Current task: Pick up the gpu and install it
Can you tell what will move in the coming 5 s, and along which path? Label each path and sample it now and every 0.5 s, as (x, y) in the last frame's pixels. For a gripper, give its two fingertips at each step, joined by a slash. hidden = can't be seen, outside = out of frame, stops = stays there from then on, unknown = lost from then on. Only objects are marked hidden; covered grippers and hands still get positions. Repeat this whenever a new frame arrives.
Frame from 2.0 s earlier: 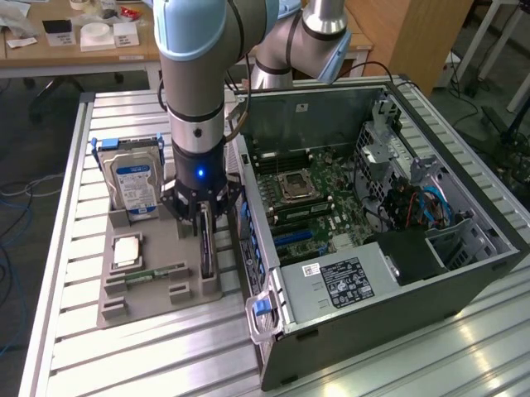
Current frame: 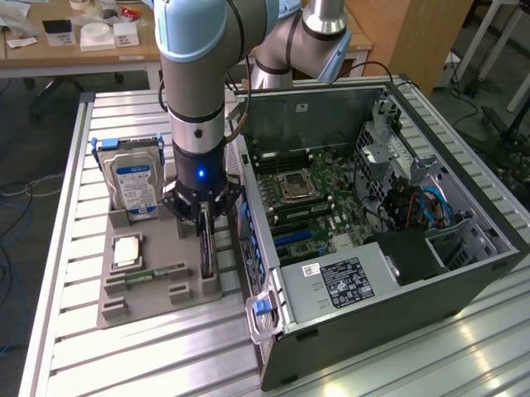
graphics card: (205, 237) (206, 237) (206, 237) (207, 237) (207, 237) (206, 237) (204, 237) (203, 234) (203, 231) (203, 226) (202, 217)
black two-finger gripper: (200, 235)/(211, 233) (200, 235)/(211, 233) (200, 235)/(211, 233) (200, 235)/(211, 233) (200, 235)/(211, 233) (199, 235)/(210, 234) (197, 236)/(209, 234) (197, 232)/(208, 231) (197, 229)/(208, 228) (196, 225)/(208, 223) (195, 216)/(207, 214)

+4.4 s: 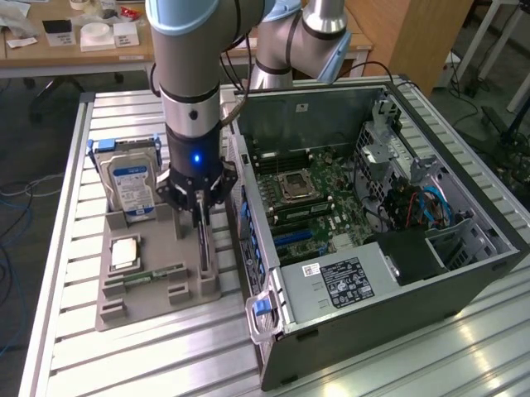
graphics card: (203, 228) (202, 219) (201, 210) (201, 201) (200, 192) (199, 182) (198, 172) (198, 162) (198, 151) (197, 143) (197, 136)
black two-finger gripper: (196, 227)/(208, 225) (196, 218)/(207, 216) (195, 209)/(207, 207) (194, 200)/(206, 198) (193, 191)/(206, 190) (193, 182)/(205, 180) (192, 172)/(205, 171) (191, 163)/(205, 161) (190, 153)/(205, 152) (190, 145)/(204, 143) (189, 138)/(204, 137)

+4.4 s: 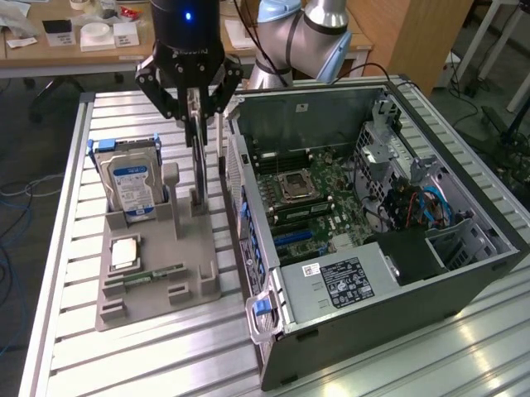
graphics card: (197, 144) (197, 137) (199, 132) (204, 129) (209, 126) (216, 124) (224, 123) (233, 122) (242, 121) (253, 119) (263, 118)
black two-finger gripper: (190, 146)/(205, 145) (189, 140)/(204, 138) (191, 135)/(206, 133) (196, 132)/(210, 130) (200, 130)/(215, 128) (207, 128)/(222, 126) (215, 127)/(230, 125) (224, 126)/(239, 124) (233, 124)/(247, 123) (244, 123)/(259, 121) (254, 122)/(268, 120)

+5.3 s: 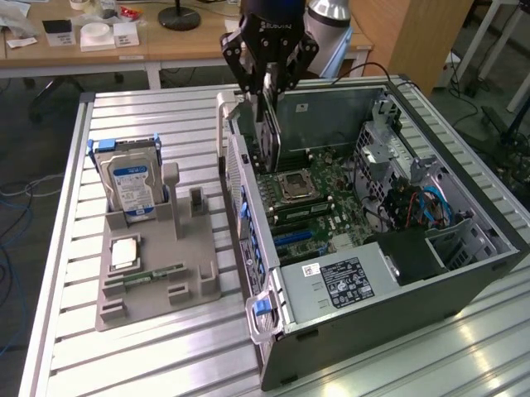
graphics card: (268, 117) (277, 116) (286, 115) (294, 114) (299, 114) (303, 113) (307, 113) (310, 112) (313, 112) stops
black two-finger gripper: (260, 122)/(273, 120) (270, 120)/(282, 119) (279, 120)/(291, 118) (287, 119)/(299, 117) (292, 118)/(304, 116) (296, 118)/(308, 116) (300, 118)/(311, 116) (304, 117)/(315, 115) (307, 117)/(318, 115) stops

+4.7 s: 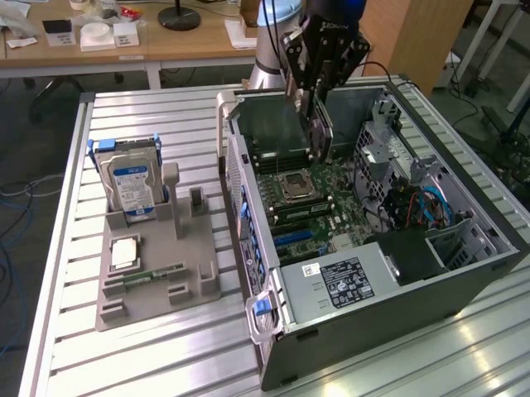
graphics card: (315, 112) (319, 111) (323, 111) (328, 111) (334, 110) (340, 109) (346, 109) (352, 108) (359, 107) (366, 107) (372, 106)
black two-finger gripper: (308, 117)/(320, 115) (312, 116)/(324, 115) (316, 116)/(328, 114) (321, 116)/(333, 114) (328, 115)/(339, 114) (335, 115)/(346, 113) (341, 115)/(352, 113) (348, 114)/(359, 112) (355, 113)/(365, 112) (362, 112)/(372, 111) (369, 112)/(379, 110)

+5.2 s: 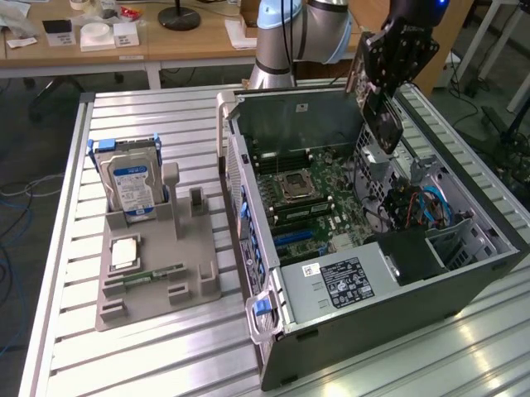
graphics card: (375, 106) (377, 106) (379, 105) (382, 105) stops
black two-finger gripper: (372, 112)/(382, 110) (374, 111)/(384, 110) (376, 111)/(386, 109) (379, 111)/(389, 109) stops

